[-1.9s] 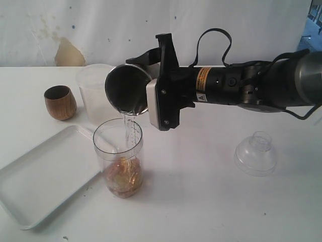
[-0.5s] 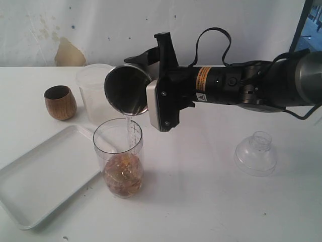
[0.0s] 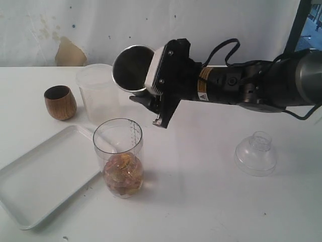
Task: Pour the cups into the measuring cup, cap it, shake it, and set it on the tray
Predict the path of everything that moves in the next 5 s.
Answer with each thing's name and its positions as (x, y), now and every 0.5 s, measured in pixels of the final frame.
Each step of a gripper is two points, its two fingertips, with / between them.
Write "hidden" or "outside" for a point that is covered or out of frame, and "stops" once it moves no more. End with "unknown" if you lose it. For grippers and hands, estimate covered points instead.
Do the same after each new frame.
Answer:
stainless steel cup: (139, 72) (183, 68) (184, 96) (182, 102) stops
black robot gripper: (130, 98)/(139, 60) (164, 76)/(180, 62) (165, 102)/(179, 89) (165, 109)/(178, 95) (160, 108)/(179, 89) (164, 108)/(181, 88) (167, 107)/(184, 87) (170, 109)/(188, 89) (179, 115)/(196, 94) (201, 124)/(219, 106) (227, 134)/(246, 120)

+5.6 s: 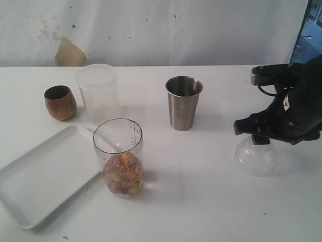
clear domed shaker lid: (256, 154) (256, 154) (256, 154) (224, 127) (167, 111) (125, 111) (113, 114) (112, 117) (113, 118) (118, 123) (119, 126)
black robot gripper: (257, 145)/(278, 137) (252, 146)/(277, 139) (251, 144)/(273, 143) (219, 111)/(245, 108) (161, 93)/(187, 90) (116, 94)/(143, 90) (103, 100)/(130, 94) (101, 103)/(128, 96) (102, 106)/(128, 97) (106, 112)/(132, 102) (105, 116)/(134, 103)

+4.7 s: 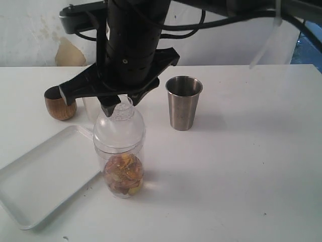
black robot gripper: (108, 116)/(134, 105) (103, 115)/(133, 102) (98, 113)/(132, 98) (94, 112)/(131, 94) (115, 104)/(119, 102) (113, 110)/(118, 108) (112, 116)/(117, 115) (111, 116)/(116, 115) (104, 117)/(116, 110) (85, 109)/(123, 87) (95, 86)/(137, 62)

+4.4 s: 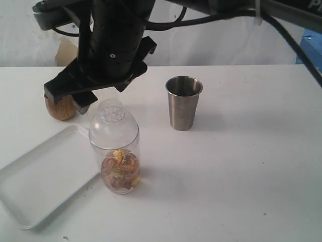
clear domed shaker lid: (114, 127) (114, 127) (114, 127) (114, 127) (114, 127) (113, 126) (113, 126) (112, 126) (117, 120) (124, 65) (132, 24)
clear measuring cup with ingredients: (116, 155) (116, 155) (116, 155) (116, 155) (116, 155) (116, 155) (116, 155) (115, 154) (119, 150) (126, 99) (141, 57)
black robot gripper: (82, 114)/(121, 92) (93, 90)/(134, 67) (99, 74)/(143, 49) (94, 98)/(137, 78) (98, 147)/(143, 130) (99, 169)/(146, 151) (93, 166)/(142, 149) (88, 163)/(138, 146) (92, 156)/(137, 142) (100, 102)/(142, 92) (116, 63)/(156, 46)

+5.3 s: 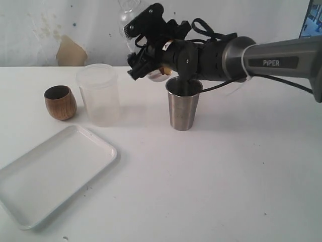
clear domed shaker lid: (137, 18) (126, 23) (134, 8) (126, 24) (111, 35) (108, 39) (114, 37) (121, 35) (124, 35) (124, 37) (124, 39)
clear measuring cup with ingredients: (151, 49) (156, 46) (166, 29) (161, 38) (151, 38) (149, 36) (155, 32) (160, 29) (162, 27) (159, 26) (157, 26)
black robot gripper: (129, 59)/(165, 33) (140, 62)/(164, 19) (150, 47)/(171, 5) (145, 54)/(160, 12) (140, 56)/(144, 18) (141, 55)/(139, 19) (148, 52)/(144, 17) (155, 49)/(149, 14) (157, 47)/(150, 14) (155, 47)/(146, 15) (154, 47)/(143, 17)

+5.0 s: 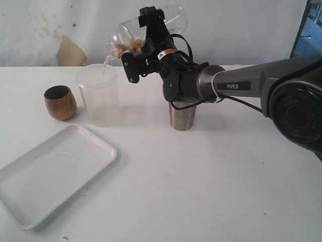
clear measuring cup with ingredients: (156, 26) (157, 24) (159, 22) (159, 20) (154, 21) (153, 21) (152, 20) (151, 19) (150, 18) stops
black robot gripper: (153, 47)/(142, 17) (154, 46)/(142, 15) (157, 44)/(145, 13) (158, 42)/(145, 12) (154, 43)/(140, 13) (153, 43)/(138, 13) (152, 41)/(138, 12) (152, 41)/(137, 12) (151, 40)/(135, 12) stops

